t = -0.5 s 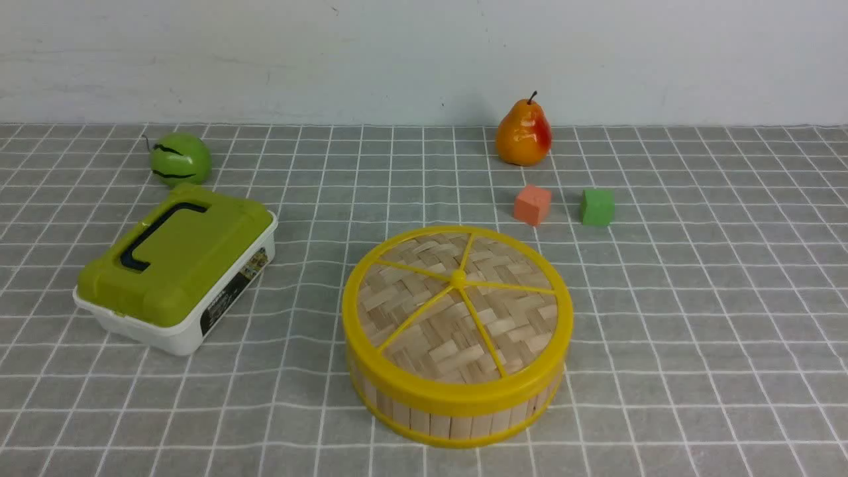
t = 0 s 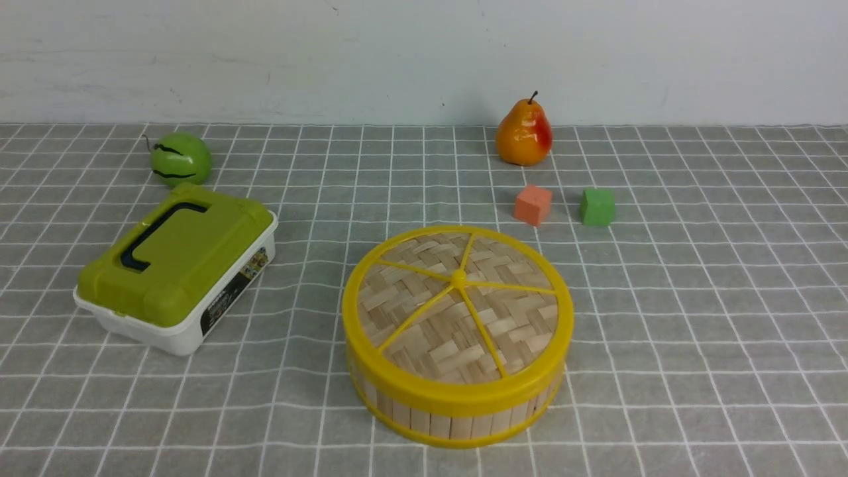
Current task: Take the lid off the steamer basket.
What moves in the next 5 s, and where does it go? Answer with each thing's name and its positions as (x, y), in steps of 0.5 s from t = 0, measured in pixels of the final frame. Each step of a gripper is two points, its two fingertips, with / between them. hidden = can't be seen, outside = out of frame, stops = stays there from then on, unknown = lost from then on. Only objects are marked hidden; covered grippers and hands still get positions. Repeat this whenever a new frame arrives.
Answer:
robot's right gripper: outside outside outside outside outside outside outside outside (790, 234)/(793, 233) (497, 245)/(512, 233) (435, 286)/(467, 261)

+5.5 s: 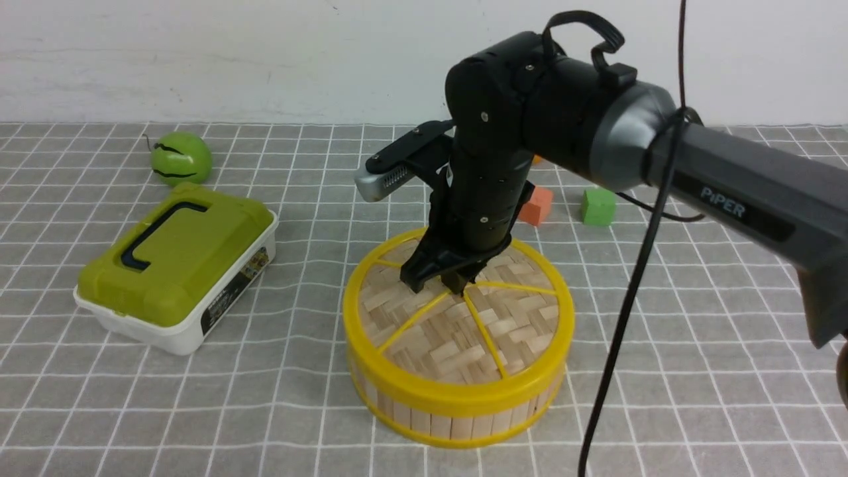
yellow-rimmed woven steamer lid: (458, 315) (591, 327) (723, 338) (713, 372) stops
robot's right gripper: (453, 282)/(460, 276) (533, 146)/(542, 140) (758, 280)/(769, 278) (709, 336)/(725, 334) (744, 248)/(792, 241) outside outside outside outside stops

